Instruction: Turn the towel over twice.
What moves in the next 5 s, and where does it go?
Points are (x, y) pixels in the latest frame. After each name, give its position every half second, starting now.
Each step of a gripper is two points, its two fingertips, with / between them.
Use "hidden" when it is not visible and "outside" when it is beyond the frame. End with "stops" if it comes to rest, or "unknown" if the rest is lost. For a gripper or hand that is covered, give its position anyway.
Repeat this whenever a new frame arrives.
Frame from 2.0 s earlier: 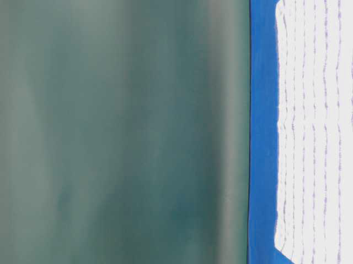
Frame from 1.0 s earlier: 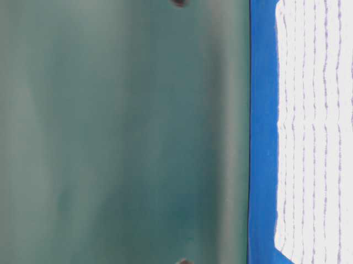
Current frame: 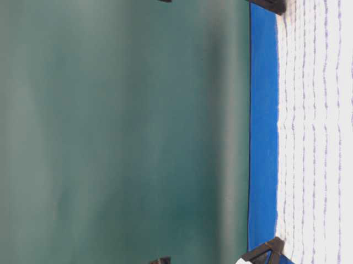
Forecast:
white and blue checked towel: (317, 130) (316, 131) (298, 132) (249, 129) (211, 127) (202, 127) (246, 129) (307, 131) (316, 133) stops
left gripper: (277, 238)/(283, 242) (277, 236)/(281, 240) (236, 233)/(239, 238) (168, 228)/(172, 233) (126, 226)/(130, 229) (110, 240)/(115, 244) (124, 254)/(129, 257) outside outside outside outside
right gripper: (281, 14)/(285, 10) (280, 17)/(284, 13) (240, 22)/(244, 19) (174, 30)/(178, 26) (125, 35)/(129, 32) (116, 16)/(121, 13) (129, 6)/(133, 3) outside outside outside outside

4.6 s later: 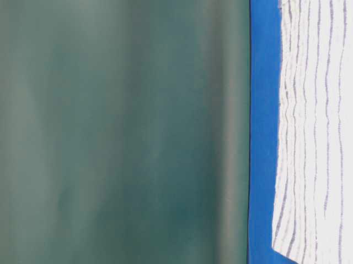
white and blue checked towel: (317, 134) (317, 134) (317, 134) (317, 133) (317, 133) (317, 133) (316, 132) (303, 132) (264, 132) (228, 131) (210, 133)
left gripper: outside outside outside (210, 238)/(222, 239) (246, 228)/(255, 231) (282, 218)/(286, 223) (279, 225)/(284, 229) (249, 229)/(253, 233) (186, 226)/(190, 230) (150, 225)/(154, 228) (137, 234)/(142, 238)
right gripper: outside outside outside outside outside (286, 21)/(290, 16) (282, 19)/(286, 15) (253, 25)/(258, 21) (188, 37)/(192, 33) (148, 37)/(152, 33) (138, 27)/(142, 23)

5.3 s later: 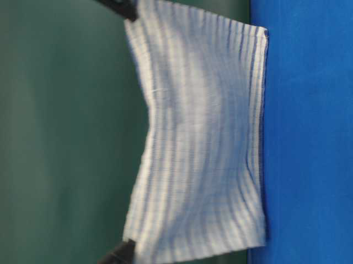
white and blue checked towel: (200, 135) (266, 134) (304, 133) (316, 133) stops

